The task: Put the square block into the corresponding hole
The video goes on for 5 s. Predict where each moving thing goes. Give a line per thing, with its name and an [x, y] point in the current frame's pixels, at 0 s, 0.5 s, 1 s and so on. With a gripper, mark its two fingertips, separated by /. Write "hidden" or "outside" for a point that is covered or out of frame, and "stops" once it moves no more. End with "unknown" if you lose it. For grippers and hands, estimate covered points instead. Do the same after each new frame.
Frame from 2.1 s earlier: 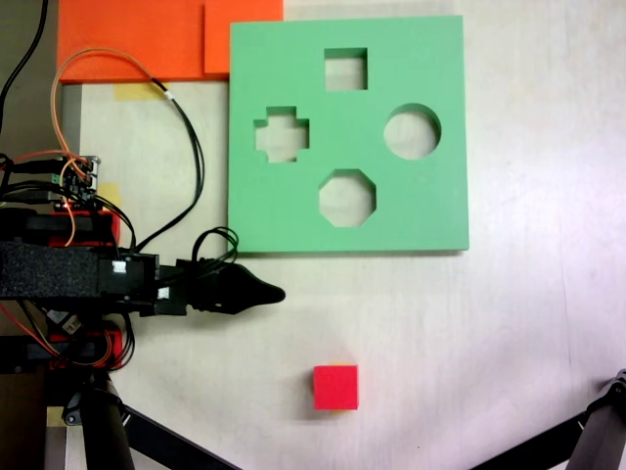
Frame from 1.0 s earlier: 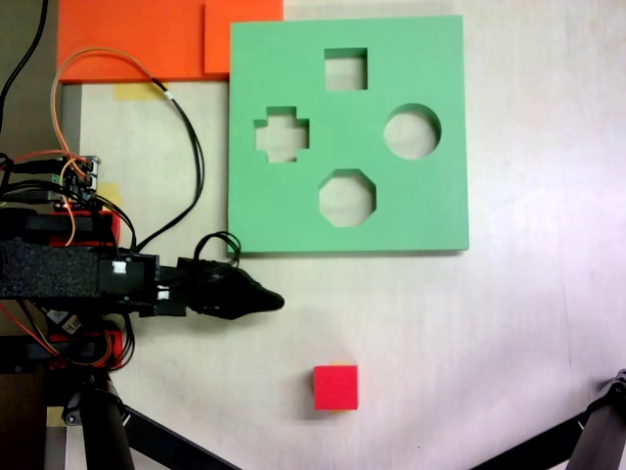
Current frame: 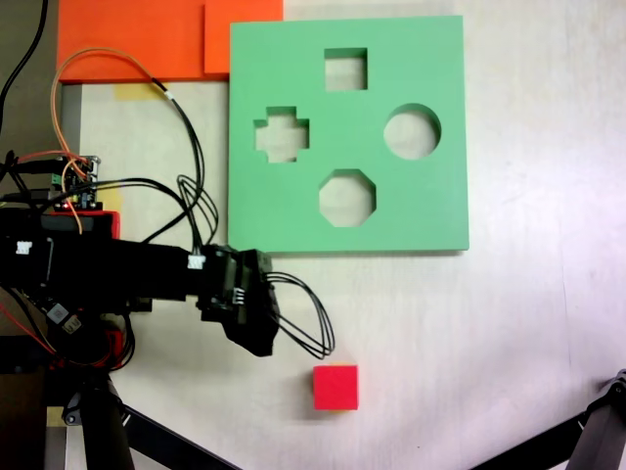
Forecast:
red square block: [336, 388] [336, 388] [336, 388] [336, 388] [336, 388] [336, 388] [336, 388] [336, 386] [333, 382] [328, 393] [299, 361]
black robot gripper: [254, 309]/[266, 353] [298, 359]/[293, 431] [317, 363]/[316, 439] [324, 361]/[327, 437] [326, 362]/[327, 441] [328, 363]/[329, 444] [331, 365]/[332, 449] [333, 365]/[332, 439] [331, 361]/[329, 406] [325, 371]/[323, 416] [300, 339]/[292, 385]

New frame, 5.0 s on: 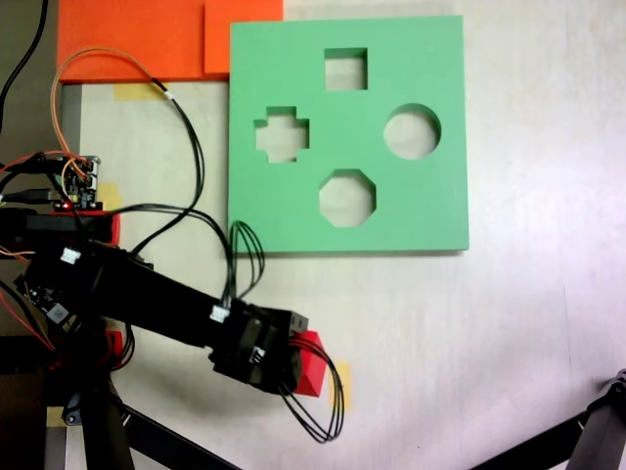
red square block: [299, 361] [334, 223] [341, 114] [328, 74] [331, 72] [341, 64] [343, 59] stops
black robot gripper: [300, 339]/[292, 385] [326, 201]/[324, 246] [329, 94]/[334, 136] [317, 54]/[322, 97] [324, 51]/[325, 93] [334, 44]/[335, 86] [337, 38]/[337, 80] [335, 37]/[335, 79] [338, 38]/[338, 80] [339, 39]/[339, 81] [344, 38]/[343, 88]

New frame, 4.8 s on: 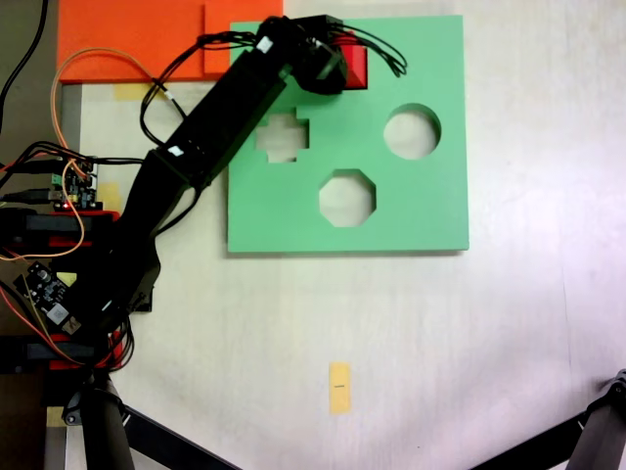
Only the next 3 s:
black robot gripper: [339, 39]/[339, 81] [350, 37]/[348, 97] [350, 38]/[339, 124] [343, 71]/[381, 129] [370, 258]/[385, 296] [288, 289]/[291, 290] [281, 291]/[284, 292]

